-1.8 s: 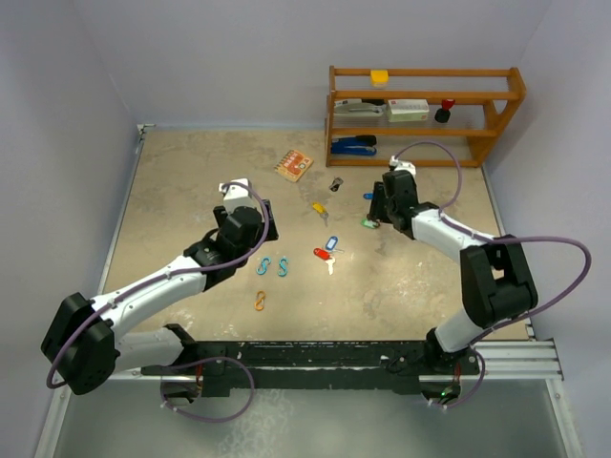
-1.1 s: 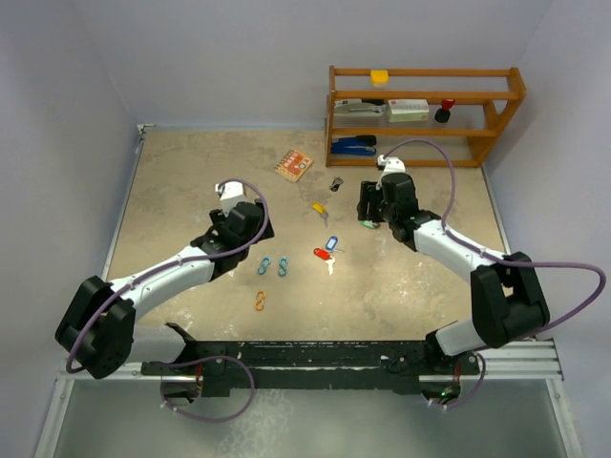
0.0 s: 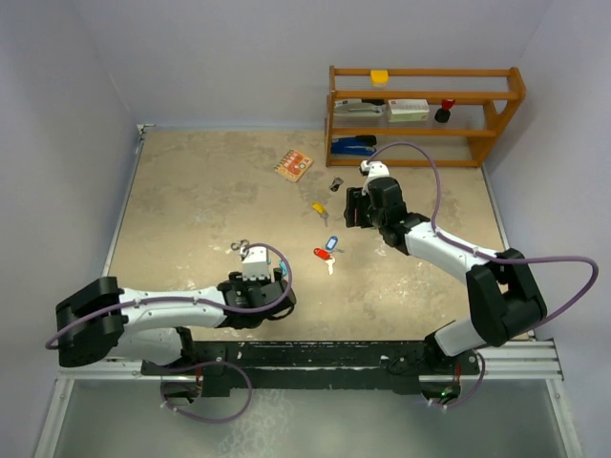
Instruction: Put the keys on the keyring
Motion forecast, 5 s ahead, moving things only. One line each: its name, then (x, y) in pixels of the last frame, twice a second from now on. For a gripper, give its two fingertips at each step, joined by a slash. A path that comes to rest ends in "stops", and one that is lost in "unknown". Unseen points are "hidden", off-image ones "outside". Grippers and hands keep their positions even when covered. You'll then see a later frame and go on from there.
robot's left gripper: (251, 294)/(278, 292) (252, 298)/(274, 296) (251, 299)/(269, 297) (256, 299)/(267, 297) (258, 298)/(266, 297) (259, 299)/(269, 299) (264, 301)/(267, 301) (265, 300)/(267, 300) (264, 262)/(266, 262) (269, 214)/(271, 214) (270, 213)/(272, 213)
robot's right gripper: (345, 213)/(364, 210) (345, 213)/(364, 210) (346, 212)/(364, 209) (346, 212)/(365, 209) (346, 211)/(365, 208) (347, 211)/(366, 208) (347, 211)/(366, 208) (347, 208)/(366, 206) (344, 211)/(363, 208) (323, 226)/(339, 219) (322, 227)/(338, 221)

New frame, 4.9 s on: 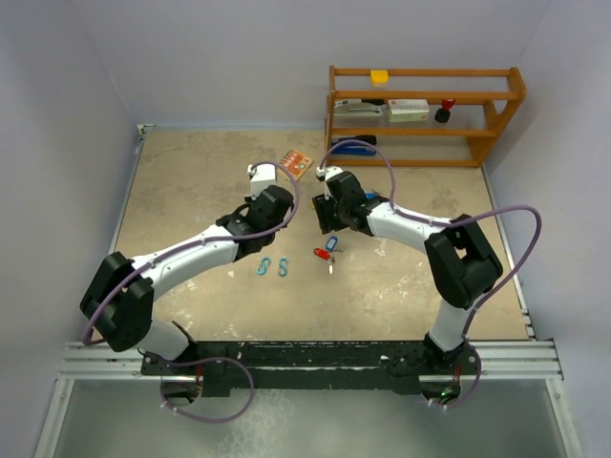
key with red tag: (325, 260) (325, 260) (325, 260) (325, 260) (324, 259) (324, 259) (317, 255) stops
robot's left gripper: (271, 212)/(273, 212) (265, 215)/(267, 215) (262, 218)/(263, 218) (260, 219)/(262, 219) (259, 219)/(261, 218) (258, 220)/(260, 219) stops
robot's right gripper: (321, 225)/(337, 219) (326, 232)/(341, 226) (317, 243)/(330, 237) (316, 247)/(332, 240) (320, 261)/(336, 253) (312, 267)/(328, 259) (298, 250)/(315, 243) (311, 247)/(328, 240) (317, 250)/(332, 245) (324, 248)/(331, 246) (327, 246)/(329, 245)

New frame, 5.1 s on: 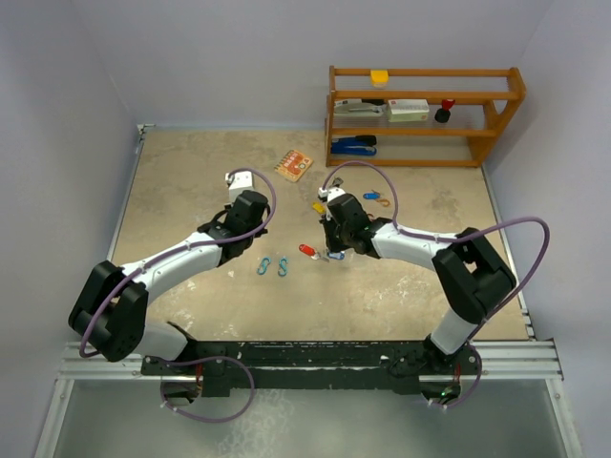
robot's right gripper: (327, 243)/(328, 243) (322, 245)/(332, 240) (319, 253)/(328, 249) (322, 252)/(327, 250) (322, 252)/(326, 250) (324, 249)/(328, 248) (325, 243)/(327, 242) (322, 244)/(328, 242) (324, 247)/(329, 245) (327, 246)/(328, 245) (329, 239)/(329, 239)

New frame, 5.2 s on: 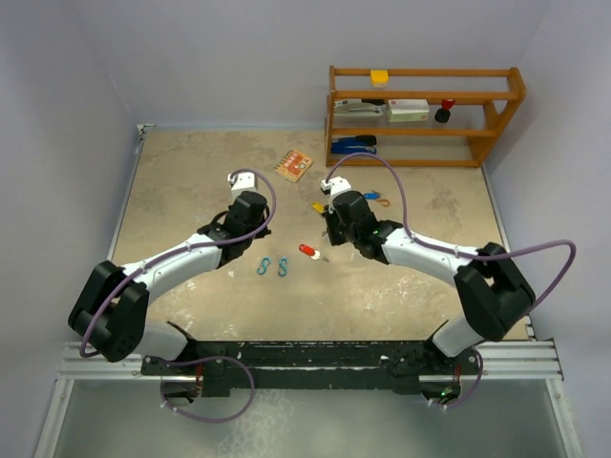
orange S-shaped carabiner: hidden hidden (283, 229) (296, 231) (302, 233) (305, 235) (307, 234) (307, 232) (308, 232) (313, 235) hidden
key with blue-and-white tag: (327, 234) (322, 234) (317, 237) (310, 241) (309, 242) (310, 241) (310, 241) (308, 241) (309, 242) (316, 242) (325, 232)
robot's left gripper: (260, 221)/(262, 221) (266, 222)/(268, 222) (280, 223)/(282, 223) (296, 224)/(298, 224) (301, 227)/(302, 227) (303, 228)/(305, 229) (305, 228)/(306, 228) (305, 227)/(306, 228) (304, 224)/(306, 224) (291, 219)/(310, 219) (257, 213)/(284, 208)
robot's right gripper: (328, 230)/(328, 230) (321, 228)/(321, 228) (314, 231)/(314, 231) (308, 237)/(308, 237) (309, 236)/(309, 236) (310, 235)/(310, 235) (309, 235)/(309, 235) (307, 237)/(307, 237) (309, 237)/(309, 237) (312, 237)/(312, 237) (325, 225)/(325, 225)

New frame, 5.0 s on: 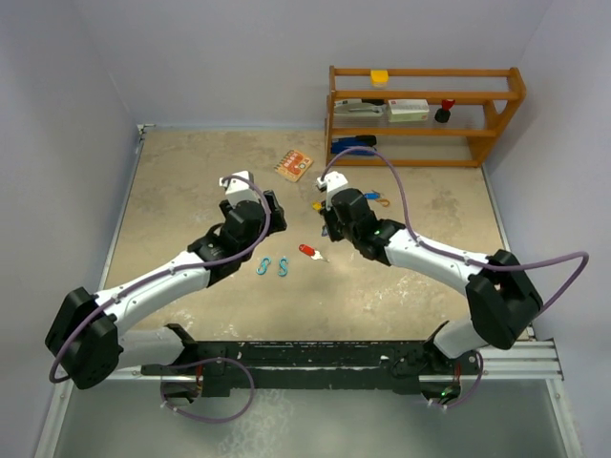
key with blue-and-white tag: (326, 231) hidden (391, 210) (402, 207) (413, 210) hidden (413, 210) stops
robot's left gripper: (254, 215)/(281, 209) (248, 217)/(276, 211) (248, 218)/(276, 212) (245, 222)/(273, 216) (244, 224)/(272, 218) (236, 230)/(264, 222) (228, 243)/(255, 234) (239, 248)/(265, 239) (245, 249)/(270, 241) (245, 241)/(271, 233) (247, 235)/(271, 226)
robot's right gripper: (329, 221)/(329, 221) (365, 208)/(365, 208) (390, 204)/(390, 204) (408, 192)/(408, 192) (404, 190)/(425, 197) (366, 191)/(388, 192) (340, 216)/(362, 212) (339, 222)/(361, 217) stops

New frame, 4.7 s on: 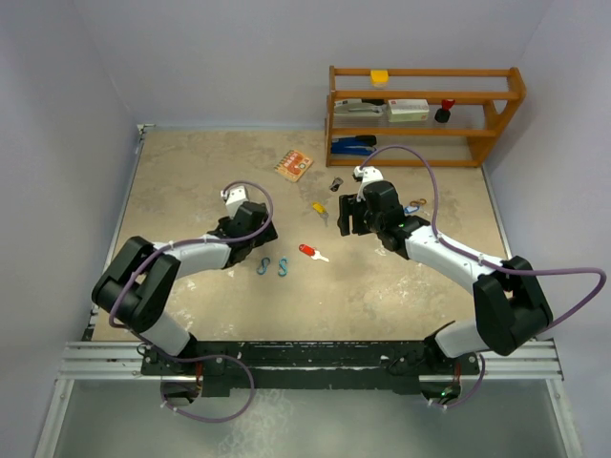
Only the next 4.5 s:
robot's left gripper: (246, 238)/(271, 229) (249, 228)/(274, 220) (231, 223)/(258, 215) (223, 235)/(248, 228) (225, 239)/(249, 233) (229, 241)/(251, 235) (232, 239)/(250, 235) (235, 240)/(246, 237) (240, 239)/(243, 238) (242, 238)/(244, 238)

